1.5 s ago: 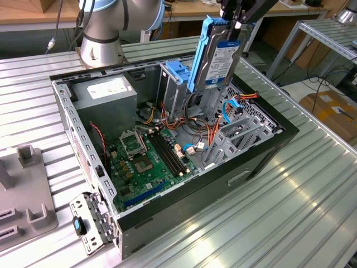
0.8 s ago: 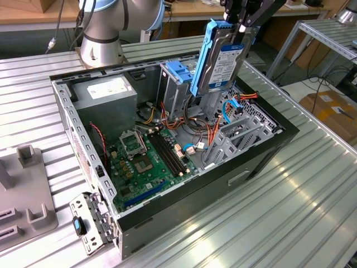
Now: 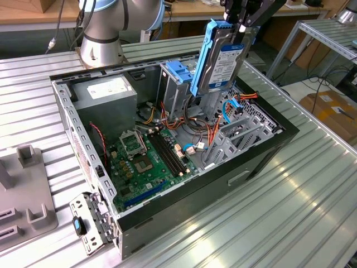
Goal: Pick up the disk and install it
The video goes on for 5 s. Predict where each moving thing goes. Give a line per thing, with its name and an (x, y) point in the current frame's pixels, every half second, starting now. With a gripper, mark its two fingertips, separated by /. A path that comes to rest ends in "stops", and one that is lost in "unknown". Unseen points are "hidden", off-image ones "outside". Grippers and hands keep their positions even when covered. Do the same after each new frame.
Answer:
hard disk in blue caddy: (224, 59) (226, 60) (228, 61) (231, 64) (234, 67) (237, 70) (239, 72) (242, 74) (246, 76) (250, 80) (253, 84)
black Robotiq gripper: (230, 35)/(237, 44) (232, 37)/(239, 45) (234, 38)/(241, 46) (238, 41)/(245, 49) (241, 44)/(248, 52) (244, 46)/(252, 55) (247, 48)/(255, 57) (250, 50)/(259, 59) (255, 53)/(264, 62) (261, 56)/(270, 65) (264, 60)/(273, 70)

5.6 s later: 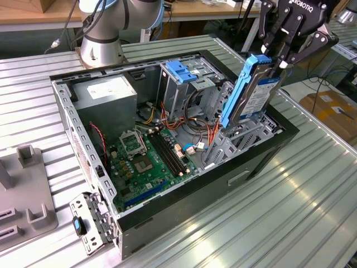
hard disk in blue caddy: (254, 91) (254, 93) (254, 95) (253, 96) (253, 97) (253, 98) (253, 99) stops
black Robotiq gripper: (266, 69)/(275, 78) (265, 70)/(274, 80) (264, 72)/(274, 82) (264, 74)/(273, 83) (264, 75)/(273, 84) (264, 76)/(273, 85) (263, 77)/(273, 86) stops

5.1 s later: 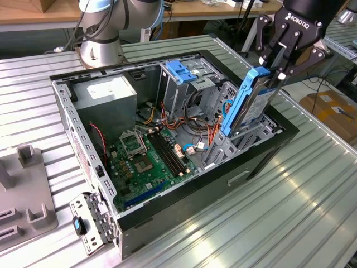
hard disk in blue caddy: (252, 101) (250, 106) (248, 110) (247, 111) (245, 114) (243, 117) (242, 121) (240, 124) (239, 127) (237, 129) (235, 134)
black Robotiq gripper: (263, 79)/(272, 89) (259, 85)/(269, 94) (257, 89)/(267, 98) (256, 90)/(266, 99) (254, 93)/(263, 102) (251, 97)/(261, 106) (249, 101)/(259, 110) (247, 104)/(257, 113) (245, 108)/(255, 116) (243, 111)/(252, 119) (241, 112)/(252, 121)

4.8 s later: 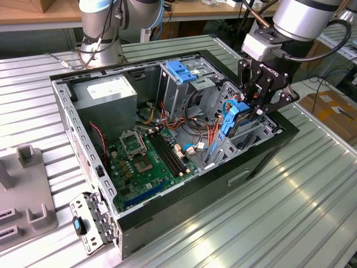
hard disk in blue caddy: (237, 131) (232, 140) (230, 143) stops
black Robotiq gripper: (243, 112)/(252, 121) (239, 111)/(252, 123) (236, 112)/(251, 125) (234, 114)/(248, 128) (235, 114)/(249, 127) (235, 114)/(249, 127) (235, 114)/(249, 127) (235, 114)/(250, 126) (235, 112)/(250, 125) (234, 109)/(248, 122) (231, 105)/(244, 118)

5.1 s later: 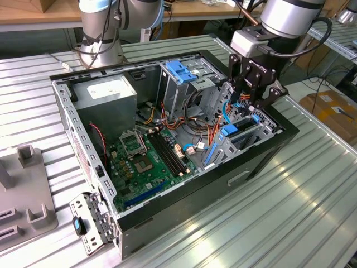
black Robotiq gripper: (230, 104)/(244, 117) (233, 103)/(246, 115) (235, 103)/(248, 116) (237, 106)/(250, 119) (236, 106)/(250, 119) (236, 106)/(249, 119) (237, 109)/(246, 118) (240, 113)/(243, 116) stops

